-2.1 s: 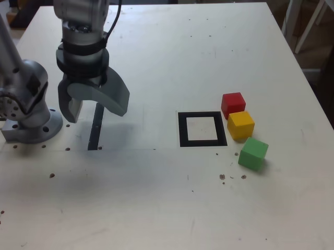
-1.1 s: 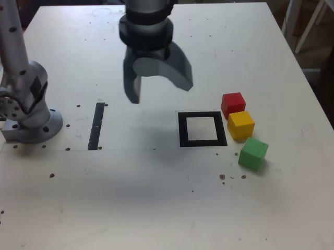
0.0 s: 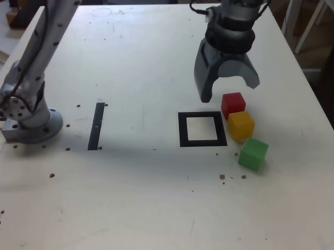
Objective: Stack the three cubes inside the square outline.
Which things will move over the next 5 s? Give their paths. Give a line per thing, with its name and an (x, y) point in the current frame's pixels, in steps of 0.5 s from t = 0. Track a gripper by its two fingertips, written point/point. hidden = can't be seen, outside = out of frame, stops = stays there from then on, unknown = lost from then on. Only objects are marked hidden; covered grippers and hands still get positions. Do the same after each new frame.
red cube: (233, 106) (233, 106) (230, 104) (225, 100) (218, 100) (207, 113) (202, 120) (199, 123) stops
gripper: (246, 96)/(206, 96) (250, 109)/(215, 106) (239, 115)/(219, 113) (233, 114)/(220, 113) (218, 106)/(204, 105) (207, 124)/(193, 122) (207, 129)/(193, 127) (225, 133)/(188, 128) (227, 129)/(184, 123) (247, 90)/(200, 86) (270, 98)/(224, 98)

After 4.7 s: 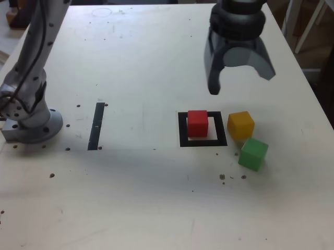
yellow cube: (241, 126) (241, 126) (241, 126) (242, 126) (242, 123) (237, 112) (231, 101) (216, 94) (203, 99) (200, 107) (198, 109)
gripper: (262, 88)/(215, 87) (268, 107)/(223, 105) (266, 126)/(223, 123) (263, 136)/(227, 134) (253, 137)/(239, 136) (254, 135)/(241, 134) (253, 117)/(238, 116) (218, 103)/(203, 101) (209, 113)/(194, 111) (205, 120)/(191, 118) (232, 124)/(186, 117)

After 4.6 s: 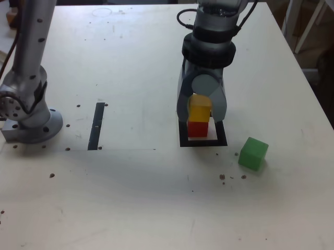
green cube: (253, 154) (253, 154) (253, 154) (253, 154) (253, 154) (253, 154) (253, 154) (252, 154) (249, 155) (244, 153) (249, 114)
gripper: (205, 120)/(191, 118) (231, 124)/(185, 116) (226, 104)/(180, 99) (253, 80)/(202, 74) (297, 90)/(241, 79) (289, 134)/(237, 114) (279, 159)/(231, 136) (275, 174)/(233, 153) (256, 169)/(237, 159) (249, 165)/(234, 157) (255, 131)/(239, 124)

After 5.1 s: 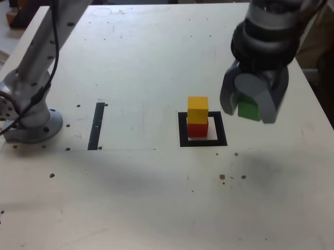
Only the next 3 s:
green cube: (250, 104) (217, 93) (202, 90) (194, 90) (196, 93) stops
gripper: (260, 118)/(243, 112) (225, 104)/(208, 100) (207, 101)/(191, 98) (200, 101)/(184, 99) (228, 109)/(182, 100) (229, 99)/(181, 92) (181, 82)/(132, 77)

